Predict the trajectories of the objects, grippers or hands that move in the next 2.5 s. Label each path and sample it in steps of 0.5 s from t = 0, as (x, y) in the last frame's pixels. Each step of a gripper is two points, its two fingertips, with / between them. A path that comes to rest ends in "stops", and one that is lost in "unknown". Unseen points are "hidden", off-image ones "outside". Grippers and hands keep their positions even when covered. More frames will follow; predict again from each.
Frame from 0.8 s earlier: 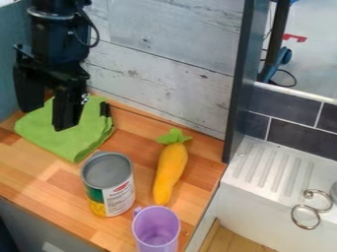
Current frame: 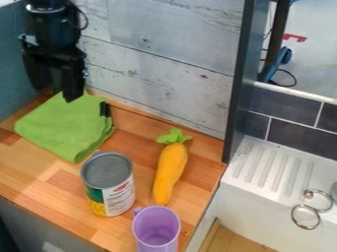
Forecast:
green folded cloth: (66, 125) (66, 125) (65, 125) (62, 128) (38, 154) (28, 165)
black robot gripper: (43, 88)/(73, 99) (47, 91)/(75, 103) (48, 108)/(74, 118) (46, 126)/(70, 136) (23, 152)/(48, 162) (12, 162)/(37, 172)

